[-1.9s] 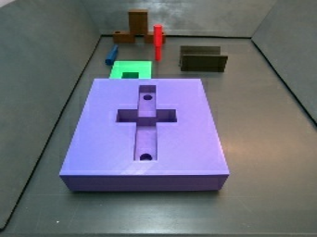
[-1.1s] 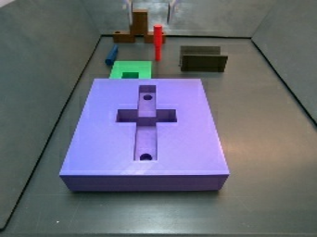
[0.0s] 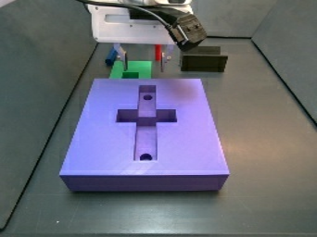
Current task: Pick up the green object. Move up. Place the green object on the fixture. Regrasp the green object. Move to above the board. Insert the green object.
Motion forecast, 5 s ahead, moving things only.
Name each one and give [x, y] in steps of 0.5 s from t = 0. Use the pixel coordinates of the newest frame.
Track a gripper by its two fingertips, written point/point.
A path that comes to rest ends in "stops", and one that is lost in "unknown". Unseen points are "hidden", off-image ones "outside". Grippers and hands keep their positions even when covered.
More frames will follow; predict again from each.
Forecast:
green U-shaped block: [130, 74] [130, 74] [130, 74] [130, 74] [129, 74] [133, 73] [134, 69] [136, 65] [139, 43] [165, 23] [187, 15]
gripper: [161, 70]/[127, 69] [170, 80]/[137, 79] [163, 86]/[130, 84] [160, 87]/[127, 85] [150, 87]/[135, 86] [154, 84]/[139, 83] [155, 83]/[141, 82] [158, 78]/[143, 78] [158, 57]/[142, 56] [190, 29]/[172, 29] [217, 21]/[197, 22]

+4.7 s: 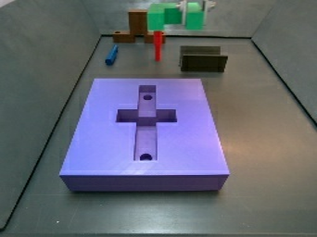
green U-shaped block: [175, 15] [194, 15] [211, 16] [215, 24] [217, 23] [210, 23] [208, 34] [207, 46] [206, 49] [206, 51] [206, 52]
gripper: [202, 23]/[183, 23] [226, 20]/[206, 22] [239, 19]/[221, 21] [241, 29]/[223, 29] [246, 24]/[228, 24] [234, 21]/[219, 21] [234, 31]/[219, 31] [231, 43]/[217, 44] [229, 45]/[214, 46] [246, 32]/[213, 33] [259, 9]/[222, 12]

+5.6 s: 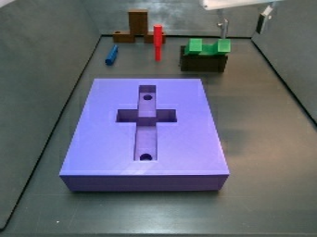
green U-shaped block: [206, 52] [206, 52] [206, 52] [206, 52] [206, 52] [206, 52] [206, 52] [206, 51] [207, 49] [208, 47] [213, 28]
gripper: [258, 30]/[224, 35] [260, 27]/[224, 31] [252, 25]/[218, 28] [237, 33]/[206, 35] [231, 36]/[200, 35] [244, 34]/[213, 34] [237, 47]/[208, 45] [227, 49]/[214, 47] [227, 48]/[214, 45] [228, 47]/[215, 45] [229, 44]/[215, 42]

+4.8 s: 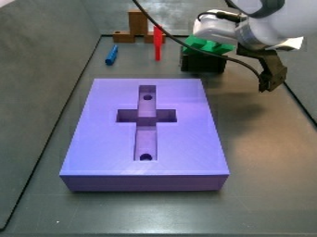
green U-shaped block: [208, 46] [220, 1] hidden hidden hidden hidden [138, 0] [153, 33] [164, 58] [162, 79] [158, 81]
gripper: [228, 47]/[215, 44] [240, 4]/[226, 1] outside outside outside outside outside [195, 32]/[166, 34] [203, 49]/[175, 52] [198, 71]/[173, 73] [193, 75]/[169, 77]

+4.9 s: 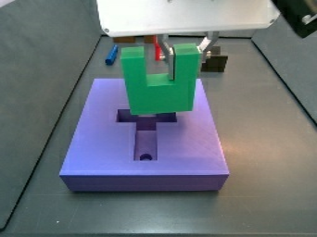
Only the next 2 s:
green U-shaped block: [160, 80] [152, 86] [154, 88] [147, 90] [141, 92]
gripper: [195, 74]/[170, 75] [183, 79]/[160, 81] [192, 81]/[168, 83] [178, 84]/[155, 85] [176, 87]/[152, 88]

